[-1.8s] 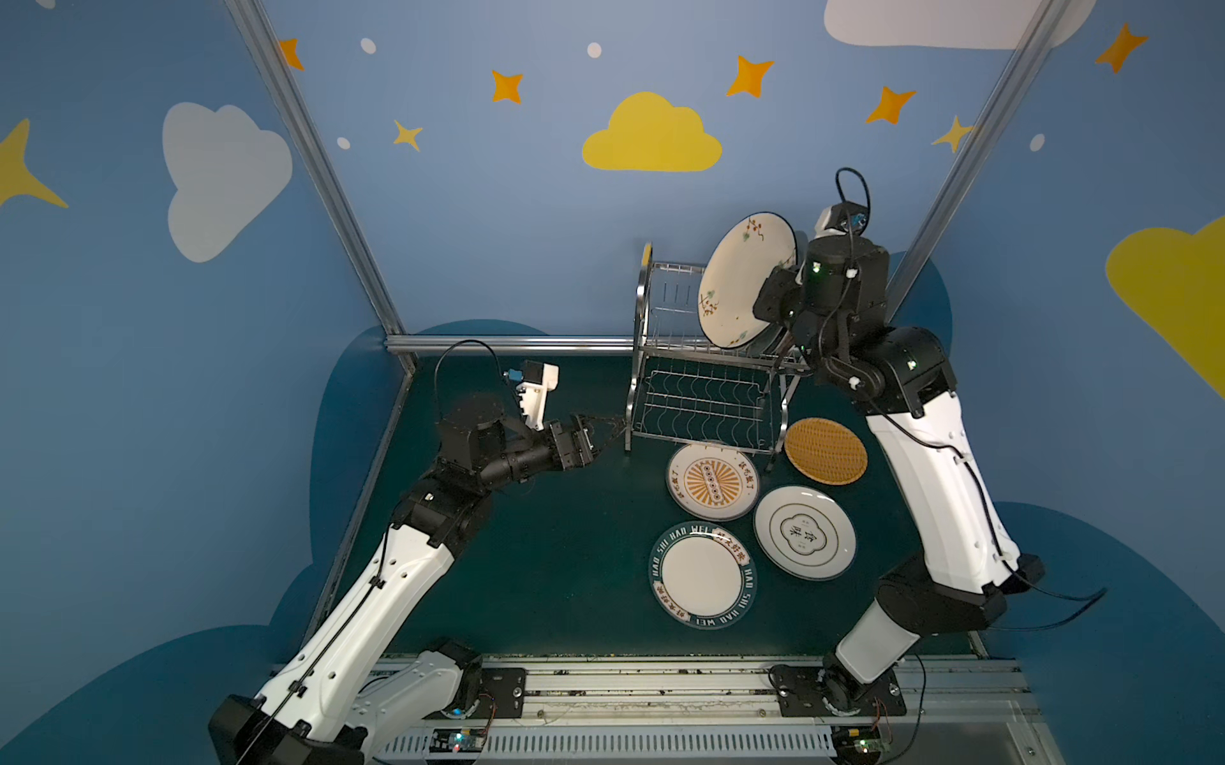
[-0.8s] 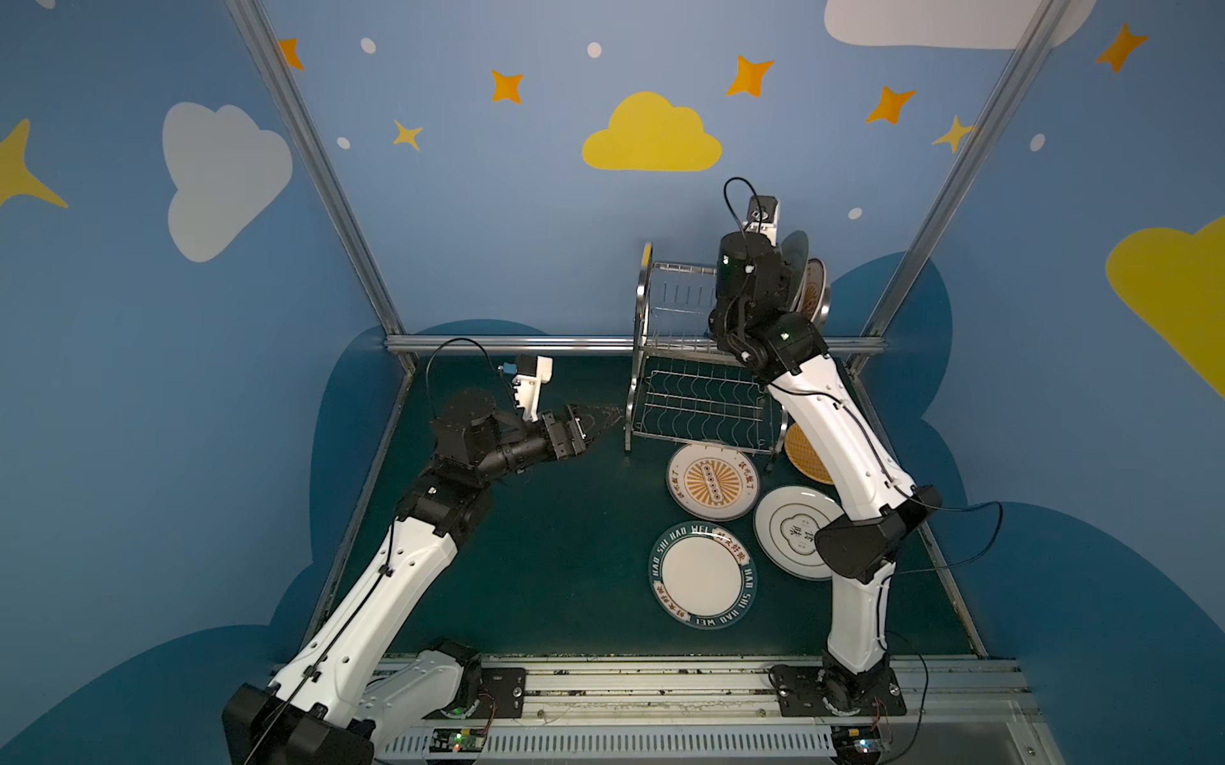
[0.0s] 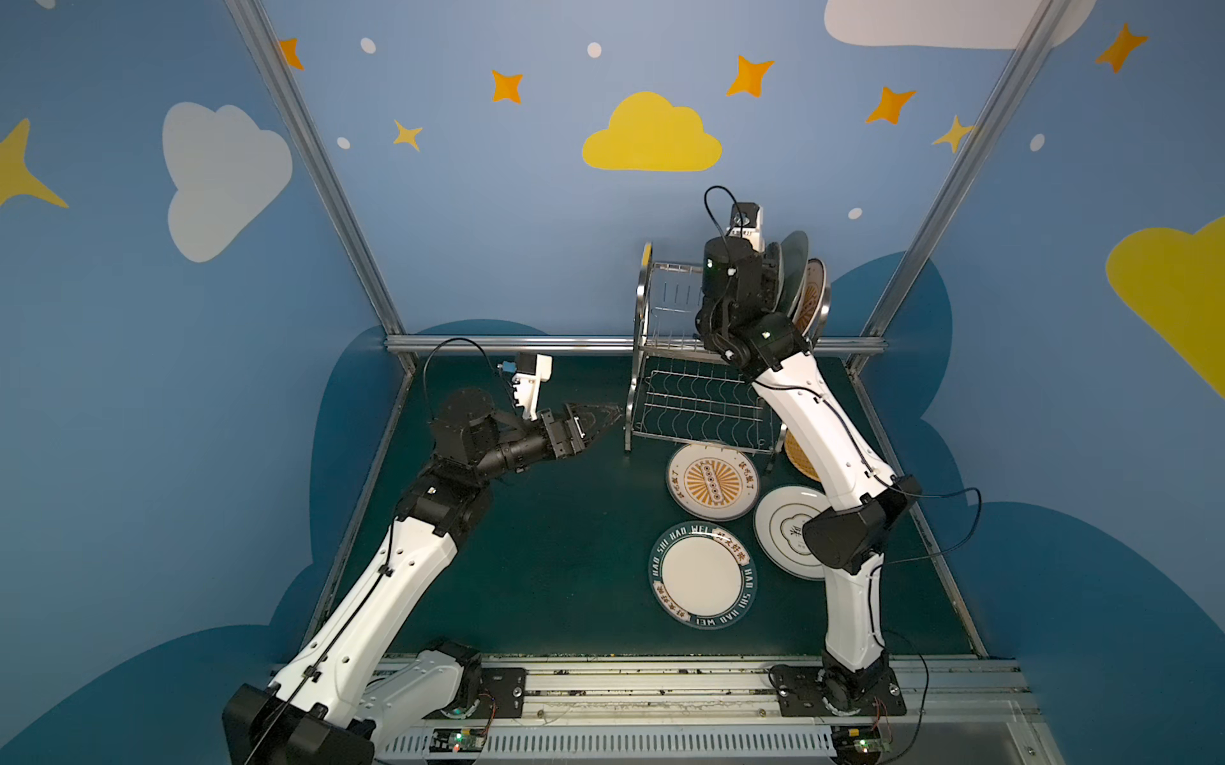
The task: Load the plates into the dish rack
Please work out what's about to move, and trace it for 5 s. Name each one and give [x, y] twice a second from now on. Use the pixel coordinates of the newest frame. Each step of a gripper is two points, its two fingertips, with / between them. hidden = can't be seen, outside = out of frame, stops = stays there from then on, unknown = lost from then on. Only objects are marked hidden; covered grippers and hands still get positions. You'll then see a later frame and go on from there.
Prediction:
right gripper: [723, 295]/[735, 296] [718, 296]/[729, 298] [718, 298]/[729, 300] [721, 298]/[732, 300] [725, 297]/[737, 299] [730, 297]/[741, 299] [733, 297]/[745, 299] [737, 298]/[748, 300] [732, 298]/[753, 300] [730, 295]/[757, 299] [736, 308]/[760, 313]

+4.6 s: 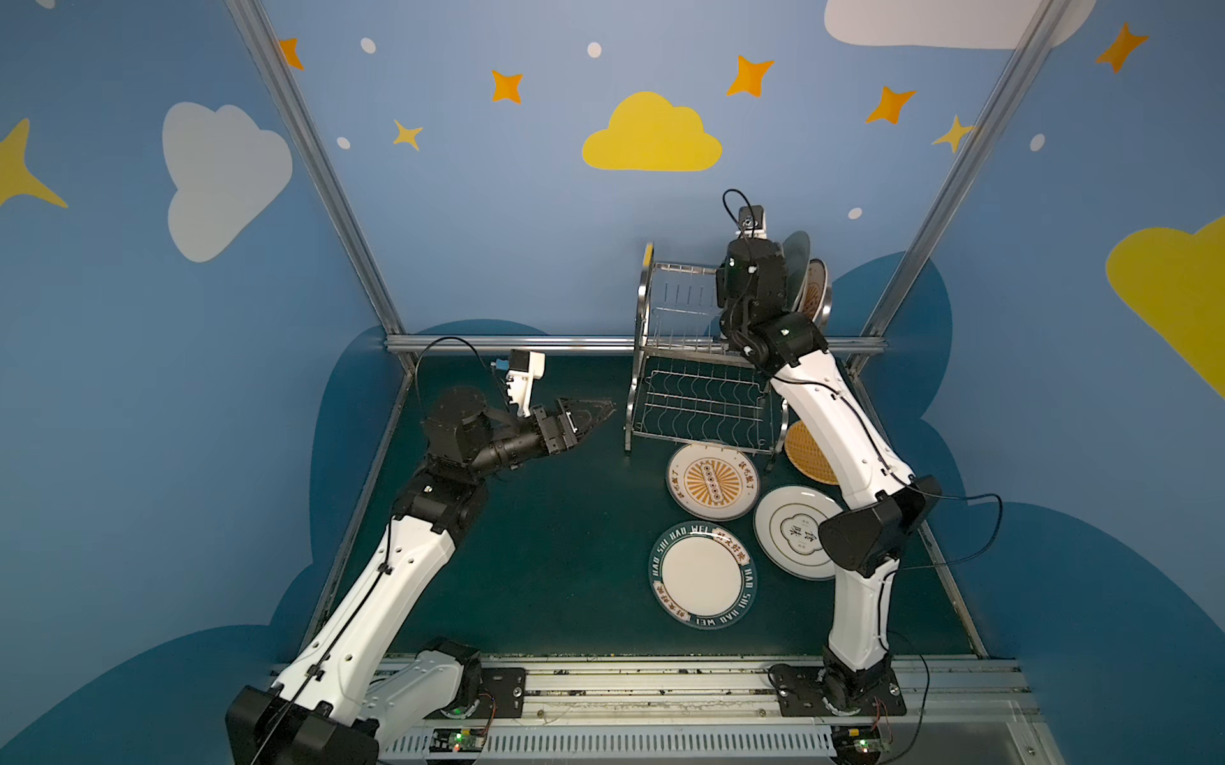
white plate with orange sunburst: [712, 480] [712, 480] [712, 480] [712, 480] [712, 480] [713, 480] [714, 480] [714, 480] [712, 475] [698, 477] [680, 484]
left gripper: [616, 404]/[614, 411] [617, 403]/[615, 411] [618, 402]/[616, 410] [622, 413]/[620, 421] [643, 472]/[641, 482] [661, 491]/[659, 502] [673, 479]/[671, 488] [677, 478]/[675, 484] [678, 478]/[676, 484] [662, 481]/[660, 487] [642, 485]/[640, 491]
right gripper: [729, 295]/[758, 298] [738, 312]/[761, 317] [747, 329]/[763, 335] [752, 360]/[763, 369] [741, 446]/[748, 465] [735, 482]/[742, 506] [735, 488]/[744, 513] [738, 493]/[748, 518] [740, 496]/[750, 520] [744, 493]/[750, 517] [738, 479]/[744, 504]

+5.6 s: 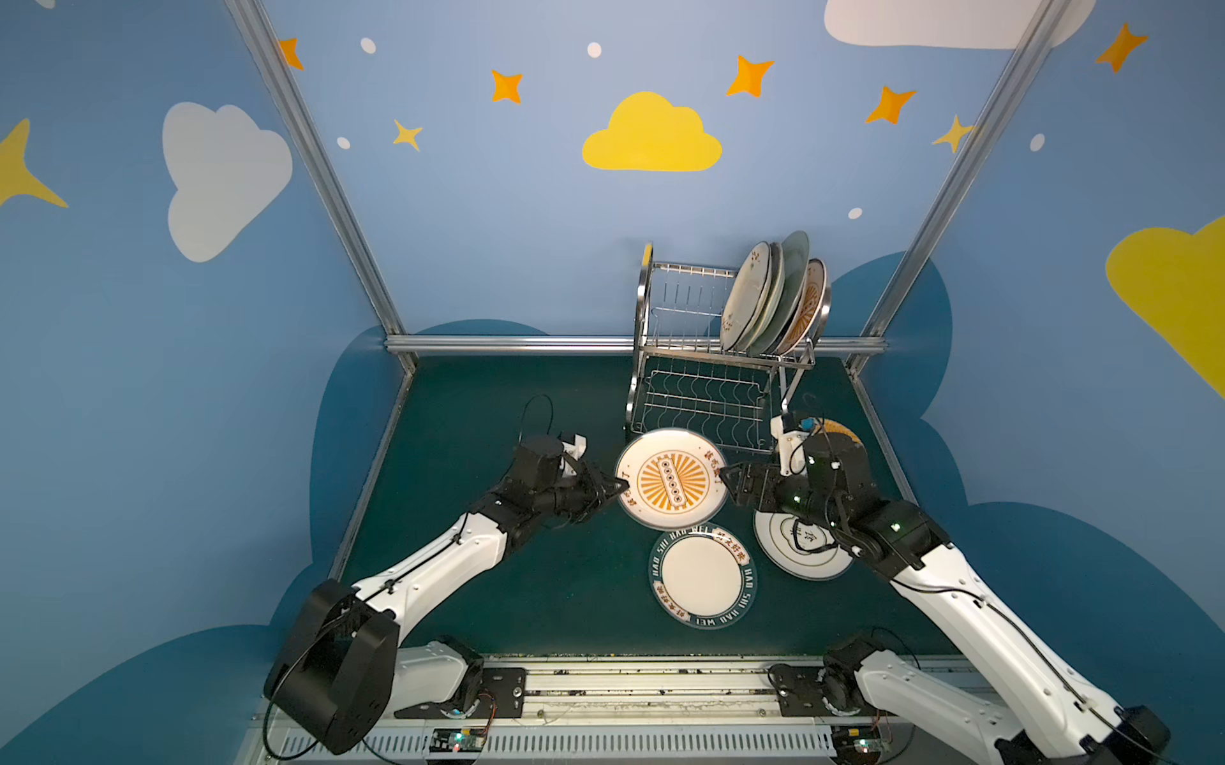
white plate with orange sunburst: [672, 478] [678, 462] [683, 435] [688, 309] [701, 229] [722, 236] [719, 257] [725, 262] [721, 274] [723, 285] [728, 290]
left gripper: [628, 482]/[626, 488] [628, 463]/[625, 473] [616, 453]/[610, 470] [584, 464]/[576, 484] [583, 485]/[580, 497] stops
right gripper: [720, 472]/[727, 493] [714, 468]/[722, 481] [719, 444]/[724, 453] [704, 340]/[712, 346] [689, 275]/[701, 276] [716, 274]/[728, 276] [715, 283]/[727, 285] [721, 284]/[732, 286] [717, 291]/[729, 293] [719, 301]/[730, 303] [723, 305]/[735, 306]

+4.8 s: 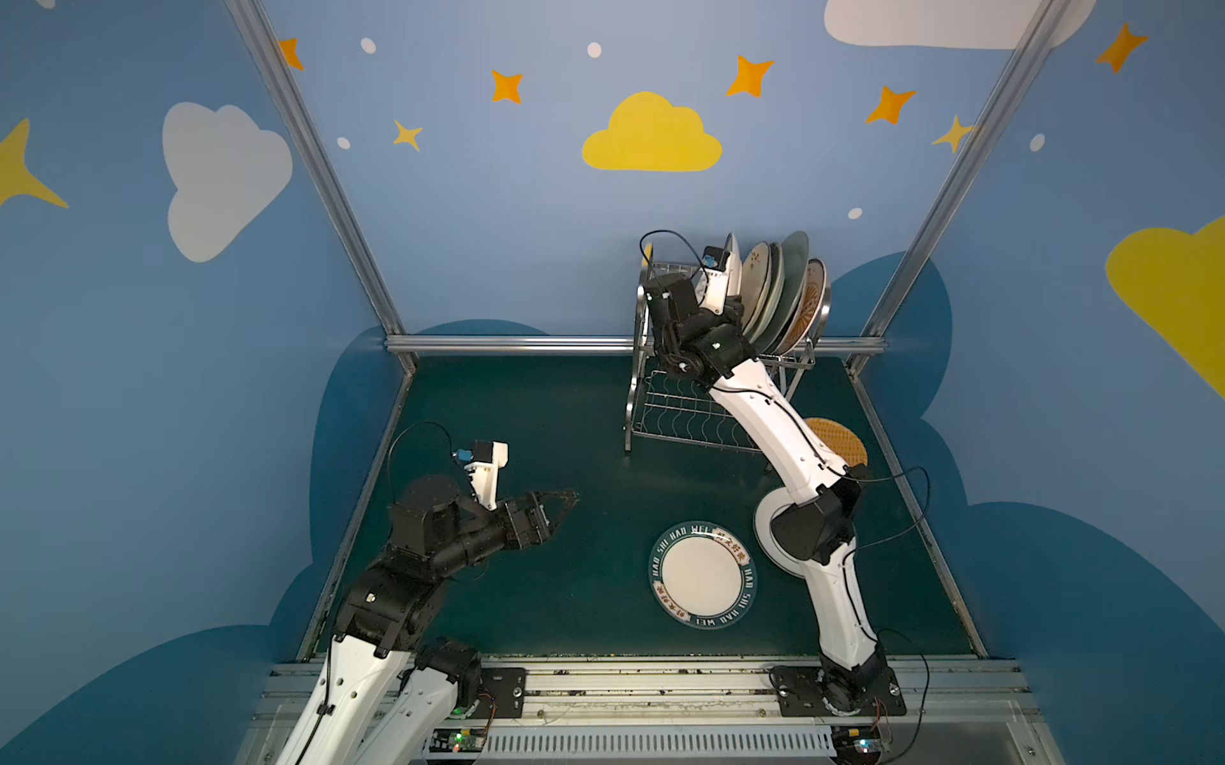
left gripper: [578, 493]/[576, 503] [578, 492]/[576, 502] [578, 491]/[576, 500] [576, 488]/[574, 496] [581, 477]/[579, 488] [617, 452]/[615, 471] [636, 417]/[634, 438] [643, 388]/[641, 408] [645, 389]/[642, 404] [642, 398]/[638, 407] [635, 407]/[631, 417]
right gripper: [723, 304]/[735, 306] [723, 305]/[735, 307] [722, 303]/[738, 305] [708, 291]/[736, 293] [693, 297]/[722, 301] [758, 406]/[773, 422] [785, 442]/[790, 464] [782, 418]/[784, 439] [781, 413]/[783, 428] stops

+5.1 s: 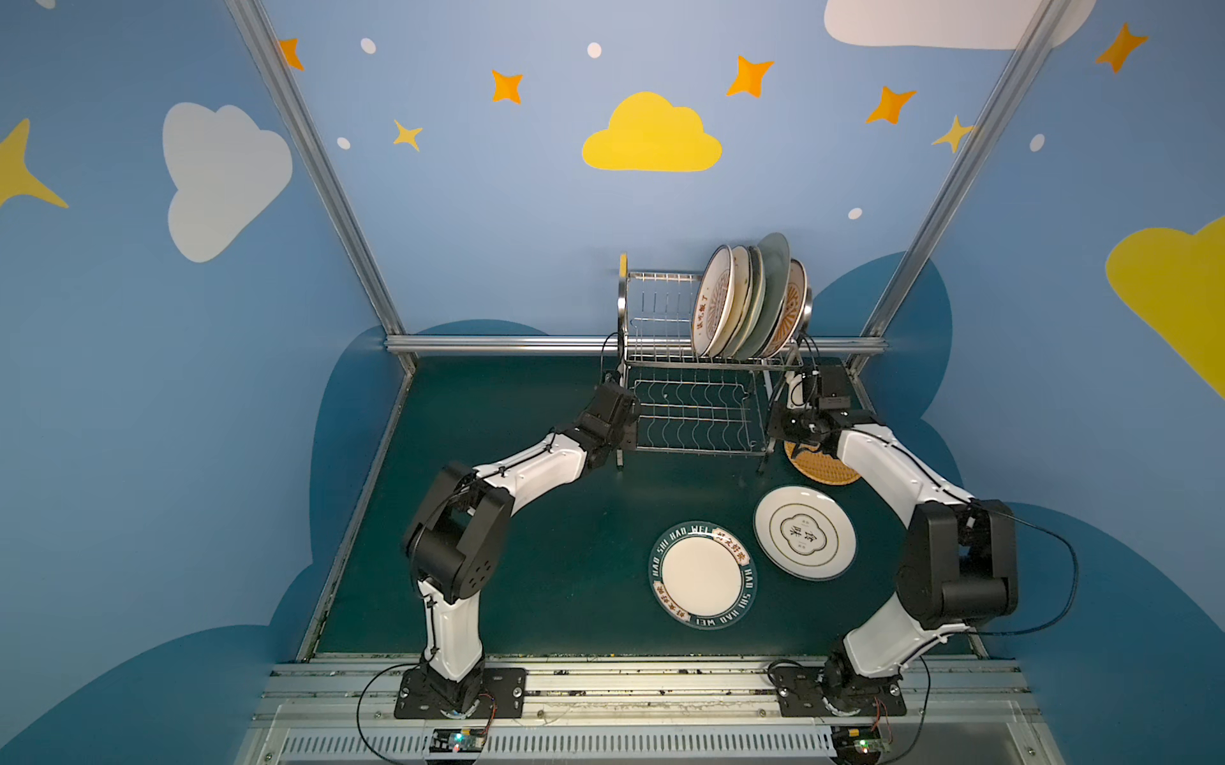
cream floral plate: [729, 302] [690, 312] [674, 316] stops
white plate with orange sunburst: [712, 300] [672, 310] [656, 314] stops
two-tier metal dish rack: [706, 361] [668, 374] [653, 379] stops
left gripper: [634, 409]/[630, 419] [602, 420]/[600, 430] [590, 425]/[588, 434] [586, 418]/[588, 442] [572, 430]/[574, 455] [581, 475]/[581, 490] [588, 482]/[588, 495] [581, 477]/[581, 489] [572, 470]/[572, 482] [569, 470]/[569, 482] [578, 478]/[578, 490]
right gripper: [771, 417]/[773, 426] [743, 422]/[745, 432] [731, 425]/[733, 434] [729, 418]/[733, 439] [739, 415]/[741, 438] [806, 440]/[810, 459] [836, 460]/[844, 475] [838, 458]/[845, 471] [836, 451]/[842, 459] [838, 448]/[844, 455] [852, 449]/[856, 457]

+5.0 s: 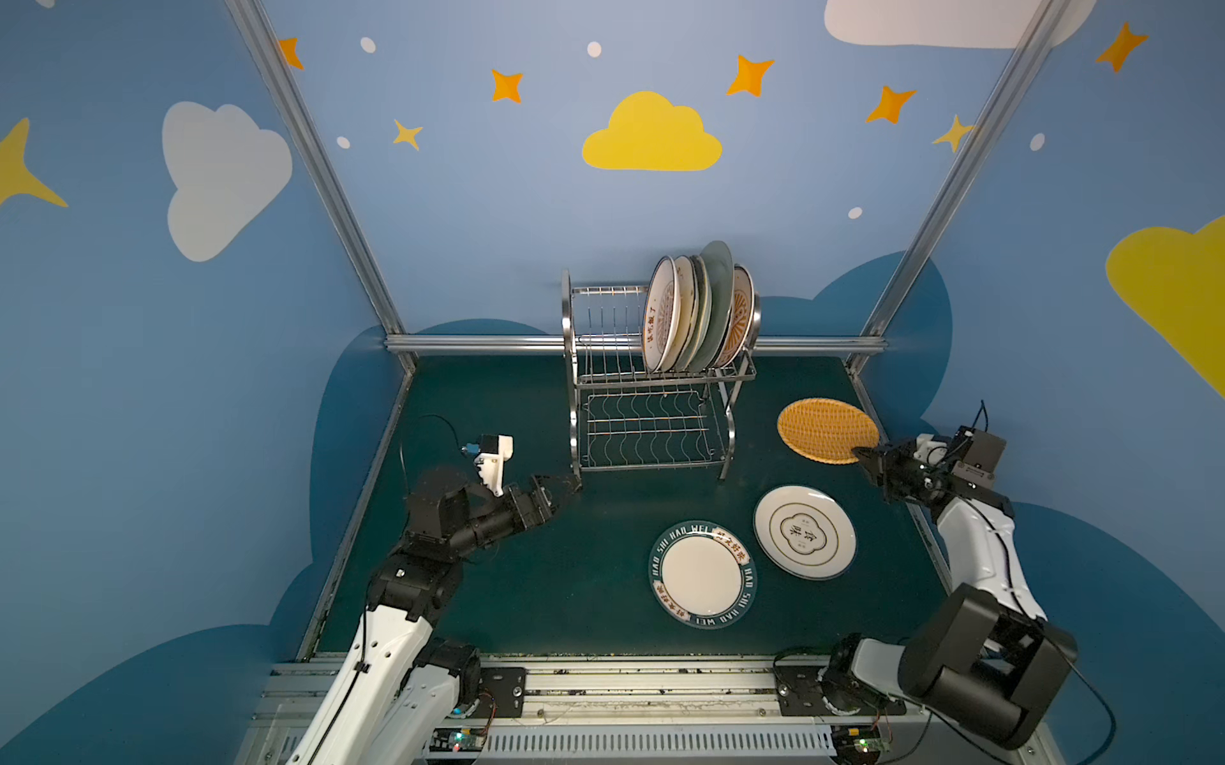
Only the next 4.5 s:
orange woven plate: [829, 430] [817, 457] [783, 469] [766, 481] [755, 487] [748, 492] [739, 503] [703, 483] [644, 412] [614, 350]
left gripper: [578, 478]/[578, 490] [660, 511]/[653, 534] [735, 541]/[727, 568] [754, 527]/[750, 549] [762, 510]/[763, 527] [763, 505]/[767, 517] [748, 517]/[752, 529] [702, 503]/[710, 511] [643, 418]/[653, 425] [620, 342]/[628, 352]
right gripper: [852, 449]/[856, 457] [844, 476]/[848, 484] [815, 486]/[819, 493] [800, 494]/[803, 502] [789, 496]/[793, 505] [784, 489]/[791, 502] [780, 459]/[795, 460] [784, 434]/[794, 451] [769, 443]/[774, 472] [752, 461]/[754, 488]

